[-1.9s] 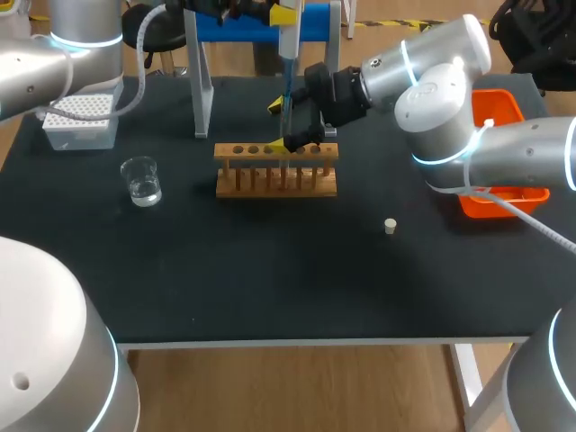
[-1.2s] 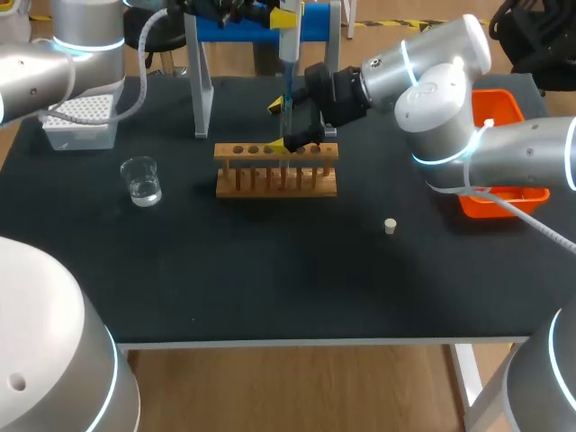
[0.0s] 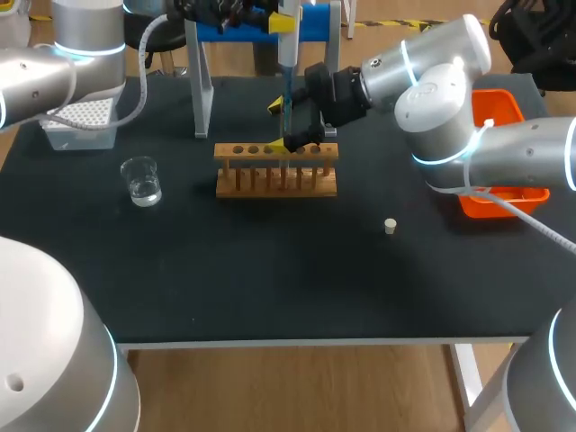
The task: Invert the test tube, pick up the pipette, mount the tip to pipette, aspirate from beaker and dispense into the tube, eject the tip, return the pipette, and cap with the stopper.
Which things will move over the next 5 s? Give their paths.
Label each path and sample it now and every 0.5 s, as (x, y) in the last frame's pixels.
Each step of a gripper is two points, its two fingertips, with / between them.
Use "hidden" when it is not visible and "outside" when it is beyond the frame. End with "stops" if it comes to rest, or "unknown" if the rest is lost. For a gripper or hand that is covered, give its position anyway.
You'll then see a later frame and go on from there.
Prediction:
robot's right gripper: (267, 147)/(267, 114) (267, 147)/(267, 114) (267, 147)/(267, 114) (269, 147)/(269, 114) (290, 140)/(290, 107) (306, 134)/(306, 101) (331, 106)/(331, 69) (357, 61)/(359, 22) (342, 8)/outside outside outside

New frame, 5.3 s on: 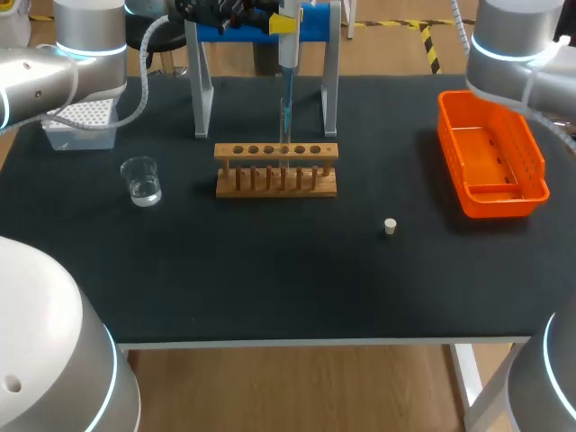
robot's right gripper: outside outside outside outside outside outside outside outside (353, 2)/outside (350, 80)/(350, 47) (314, 114)/(313, 82)

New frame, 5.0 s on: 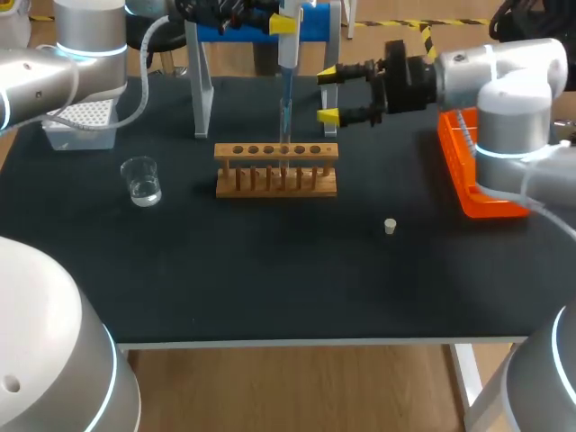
white and blue pipette: (289, 34) (289, 34) (289, 34) (289, 34) (289, 34) (289, 34) (289, 34) (289, 32) (289, 28) (291, 21) (295, 14)
robot's left gripper: (302, 14)/(297, 22) (302, 14)/(297, 22) (302, 14)/(297, 22) (302, 14)/(297, 21) (302, 14)/(297, 22) (302, 14)/(297, 22) (302, 14)/(297, 22) (301, 13)/(296, 20) (302, 7)/(297, 15) (306, 1)/(301, 9) outside/(305, 2)
robot's right gripper: (314, 114)/(313, 82) (294, 123)/(293, 93) (279, 137)/(278, 108) (269, 147)/(270, 116) (264, 149)/(266, 116) (260, 147)/(263, 116) stops

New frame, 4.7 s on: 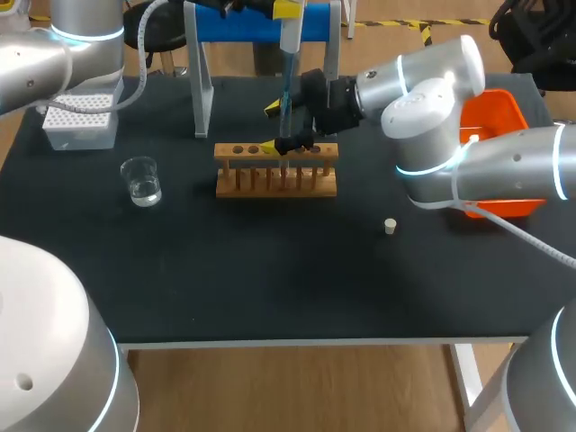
white and blue pipette: (292, 18) (296, 12) (300, 6) (302, 3) (304, 1) (288, 16) (268, 36) (248, 57) (255, 70) (263, 82) (270, 95)
robot's left gripper: outside/(302, 7) outside outside outside outside outside (267, 1)/(263, 10) (260, 30)/(259, 40) (259, 31)/(260, 41) (266, 50)/(268, 61) (279, 66)/(281, 77)

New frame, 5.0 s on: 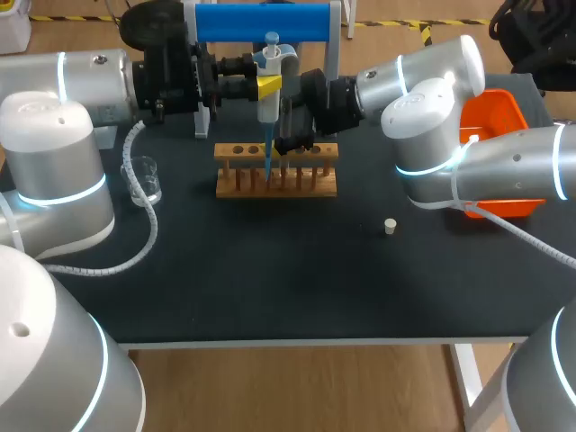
white and blue pipette: (270, 95) (277, 105) (280, 110) stops
robot's left gripper: (279, 66)/(281, 77) (284, 76)/(287, 87) (289, 82)/(292, 92) stops
robot's right gripper: (259, 148)/(263, 116) (259, 148)/(263, 116) (259, 148)/(263, 116) (260, 147)/(264, 116) (288, 147)/(292, 115) (316, 150)/(320, 115) (327, 151)/(325, 113) (308, 143)/(304, 106) (288, 137)/(283, 103) (276, 129)/(272, 104) (271, 126)/(267, 107)

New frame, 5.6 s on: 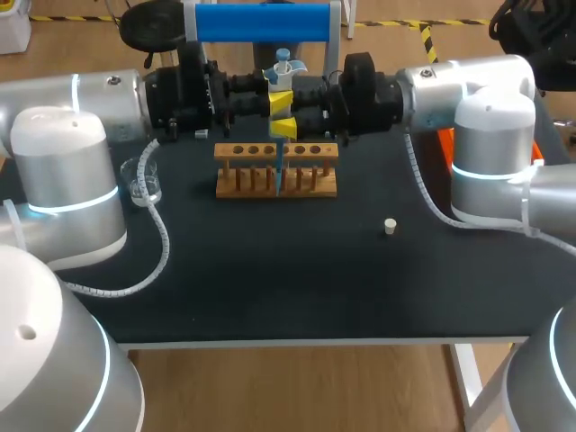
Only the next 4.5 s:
white and blue pipette: (281, 110) (283, 112) (285, 114) (310, 111) (354, 103) (382, 98) (385, 97) (444, 73) (509, 53) (537, 48)
robot's left gripper: (289, 82)/(292, 92) (290, 82)/(293, 93) (287, 74)/(295, 100) (286, 69)/(297, 106) stops
robot's right gripper: (267, 125)/(263, 109) (267, 121)/(265, 111) (269, 124)/(266, 114) (293, 123)/(289, 113) (343, 113)/(339, 103) (371, 110)/(366, 100) (370, 110)/(365, 100) (429, 86)/(423, 75) (500, 63)/(495, 52) (535, 61)/(529, 51)

